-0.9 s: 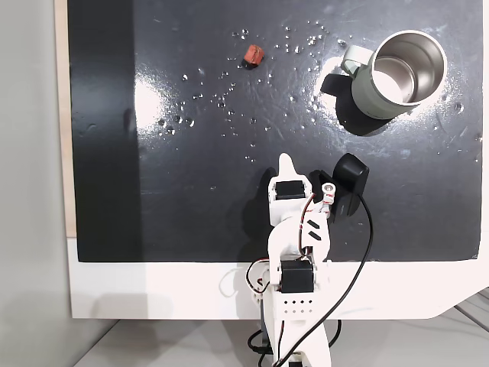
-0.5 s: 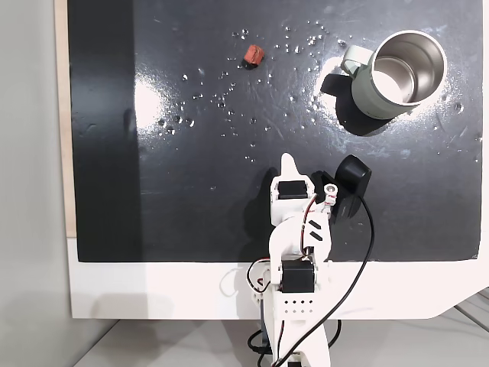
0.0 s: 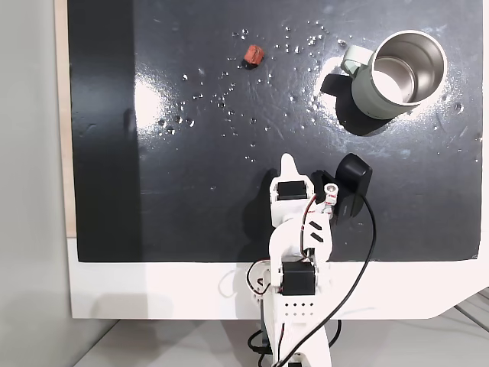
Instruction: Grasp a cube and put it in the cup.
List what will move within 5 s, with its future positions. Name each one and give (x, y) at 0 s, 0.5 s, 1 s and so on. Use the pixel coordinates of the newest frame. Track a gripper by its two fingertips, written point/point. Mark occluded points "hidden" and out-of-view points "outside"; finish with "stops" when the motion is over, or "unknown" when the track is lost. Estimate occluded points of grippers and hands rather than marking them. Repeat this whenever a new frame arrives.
white robot gripper: (287, 154)/(287, 158) (288, 98)/(289, 106) (286, 58)/(290, 78) (257, 40)/(266, 68) (246, 40)/(259, 66) (246, 43)/(260, 65) (248, 46)/(260, 63) (251, 48)/(262, 61) (262, 45)/(271, 59) (295, 40)/(301, 56) (370, 49)/(374, 67)

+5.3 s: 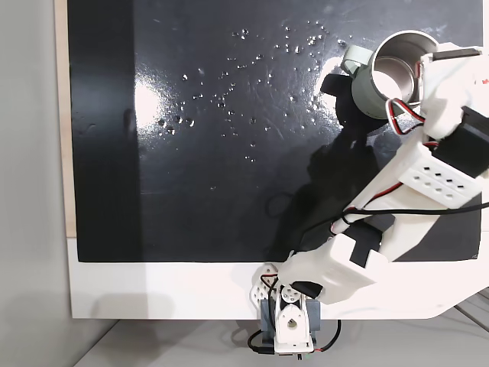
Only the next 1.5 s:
small red cube: (424, 70) (413, 74) (402, 77) (390, 80)
white robot gripper: (419, 61)/(423, 80) (406, 65)/(410, 83) (393, 69)/(398, 87) (380, 73)/(386, 91)

